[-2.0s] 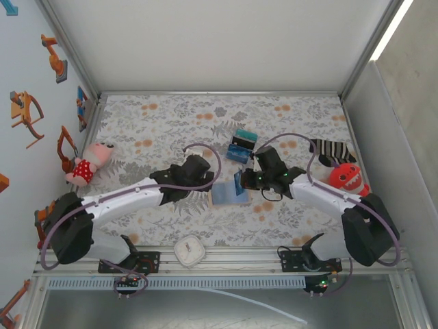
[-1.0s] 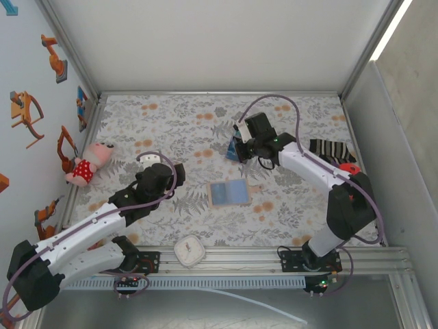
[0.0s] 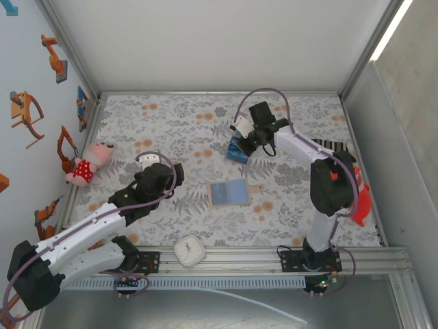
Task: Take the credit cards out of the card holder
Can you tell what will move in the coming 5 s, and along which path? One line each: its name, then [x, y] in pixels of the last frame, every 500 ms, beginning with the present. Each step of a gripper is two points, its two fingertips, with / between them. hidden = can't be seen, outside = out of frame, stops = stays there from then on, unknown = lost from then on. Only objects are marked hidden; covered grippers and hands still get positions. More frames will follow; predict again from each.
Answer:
robot's left gripper: [150, 168]/[174, 162] [150, 168]/[174, 161] [150, 168]/[174, 162] [150, 168]/[174, 162] [151, 169]/[175, 162] [151, 168]/[175, 161] [150, 167]/[174, 160] [140, 173]/[162, 161] [137, 176]/[159, 164] stops
robot's right gripper: [239, 143]/[239, 143] [239, 145]/[239, 145] [239, 142]/[239, 142] [239, 145]/[239, 145] [238, 148]/[240, 146] [240, 146]/[243, 143] [224, 169]/[238, 161] [209, 198]/[221, 189] [209, 202]/[220, 194] stops

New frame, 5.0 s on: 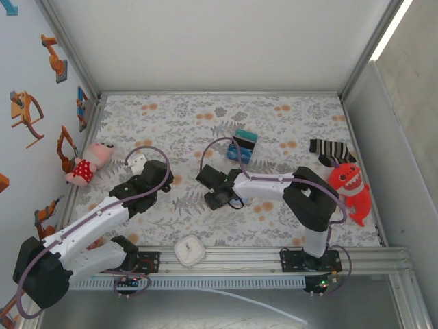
robot's left gripper: [139, 177]/[161, 165] [142, 171]/[165, 161] [152, 165]/[176, 158] [152, 165]/[176, 157] [155, 164]/[179, 157] [154, 164]/[179, 157] [154, 164]/[178, 157] [154, 164]/[178, 157] [154, 163]/[178, 156] [159, 159]/[184, 154] [165, 160]/[190, 157]
robot's right gripper: [210, 202]/[218, 196] [214, 198]/[218, 195] [217, 197]/[224, 194] [224, 193]/[230, 189] [217, 192]/[223, 190] [209, 198]/[214, 195] [211, 201]/[216, 198] [213, 200]/[217, 198] [217, 194]/[219, 193] [226, 193]/[228, 193] [243, 194]/[246, 194]

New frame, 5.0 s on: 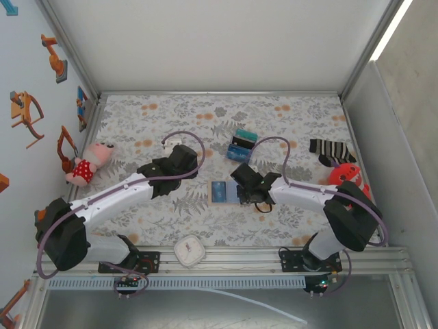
robot's left gripper: [165, 160]/[190, 157] [171, 164]/[196, 163] [179, 178]/[203, 180] [185, 185]/[207, 191] stops
robot's right gripper: [243, 194]/[246, 194] [246, 189]/[249, 189] [234, 187]/[237, 187] [225, 189]/[229, 189] [221, 190]/[226, 190] stops

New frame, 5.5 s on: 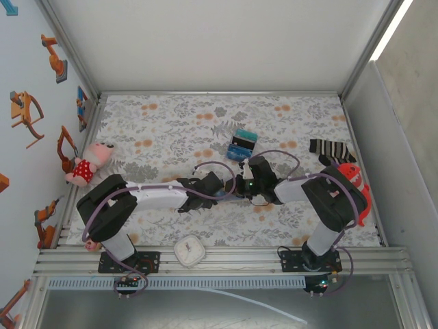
robot's left gripper: [185, 187]/[207, 192] [185, 186]/[208, 192] [185, 186]/[208, 192] [185, 184]/[207, 191] [195, 172]/[218, 179] [195, 177]/[217, 184] [194, 177]/[216, 184] [192, 178]/[214, 184] stops

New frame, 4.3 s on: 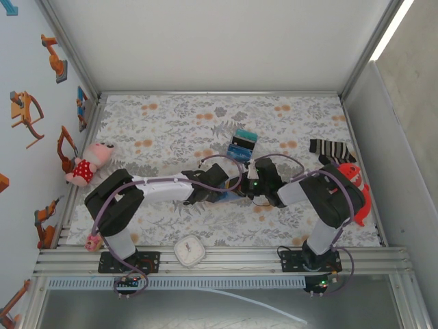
blue credit card: [221, 191] [223, 190] [223, 190] [227, 190] [228, 190] [230, 187] [237, 178] [243, 166] [242, 158] [242, 149] [238, 144]
robot's right gripper: [225, 186]/[225, 186] [228, 185]/[228, 185] [222, 187]/[224, 188] [226, 188]/[227, 188] [227, 189]/[228, 189] [229, 188]/[229, 188] [234, 176]/[234, 176] [246, 160]/[246, 160] [242, 149]/[242, 149] [244, 148]/[244, 148] [242, 144]/[242, 144]

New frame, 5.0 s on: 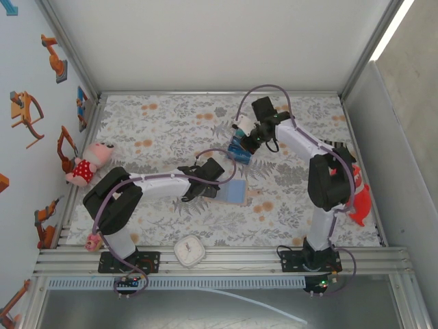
robot's left gripper: [189, 179]/[212, 183] [189, 179]/[212, 183] [189, 179]/[212, 184] [190, 180]/[212, 184] [191, 181]/[214, 186] [186, 172]/[210, 175] [156, 167]/[182, 165] [121, 169]/[147, 160] [110, 160]/[135, 151] [116, 150]/[141, 146] [125, 158]/[148, 157]
robot's right gripper: [241, 144]/[241, 144] [239, 145]/[239, 145] [240, 150]/[240, 150] [238, 151]/[241, 147] [241, 149]/[245, 144] [253, 156]/[262, 150] [267, 162]/[279, 157] [278, 168]/[297, 166] [284, 162]/[311, 162] [290, 155]/[317, 156] [300, 156]/[327, 159]

